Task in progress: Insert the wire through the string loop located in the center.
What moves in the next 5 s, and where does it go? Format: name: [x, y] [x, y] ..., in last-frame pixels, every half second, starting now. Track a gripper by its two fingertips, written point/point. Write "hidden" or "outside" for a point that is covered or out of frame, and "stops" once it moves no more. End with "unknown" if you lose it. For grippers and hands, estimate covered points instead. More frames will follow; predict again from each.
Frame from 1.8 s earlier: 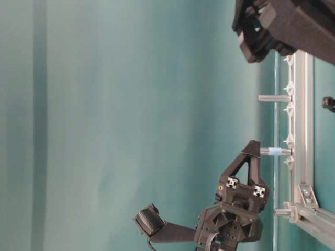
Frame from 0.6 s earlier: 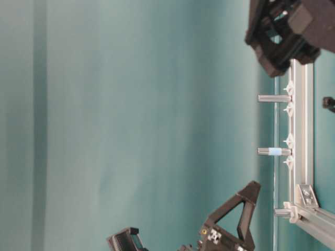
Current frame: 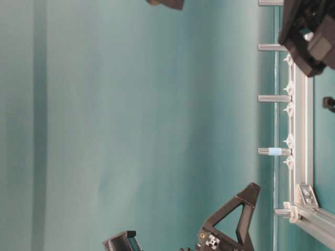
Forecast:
left gripper: [257, 185]/[254, 183] [258, 185]/[255, 183] [261, 187]/[258, 185] [264, 189]/[260, 187] [266, 191]/[263, 189] [267, 191]/[264, 189] [267, 191]/[264, 189] [271, 195]/[267, 192] [274, 198]/[270, 195] [277, 201]/[273, 198] [280, 203]/[276, 200]

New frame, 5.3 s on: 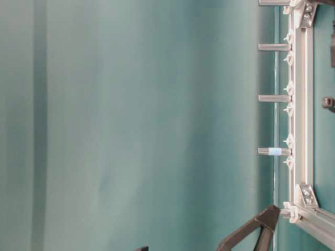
left gripper: [278, 208]/[274, 205] [274, 215]/[269, 211] [274, 215]/[269, 211] [274, 215]/[269, 211] [274, 215]/[269, 211] [274, 215]/[269, 211] [274, 215]/[269, 211] [276, 216]/[271, 212] [289, 223]/[282, 219] [304, 227]/[288, 219] [321, 190]/[302, 181]

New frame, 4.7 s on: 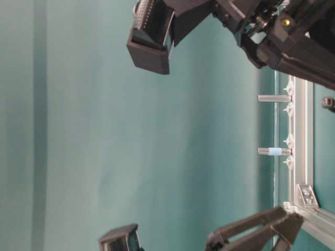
left gripper: [300, 216]/[283, 208] [334, 172]/[315, 163] [334, 159]/[324, 148] [334, 147]/[332, 135] outside outside outside outside outside outside outside

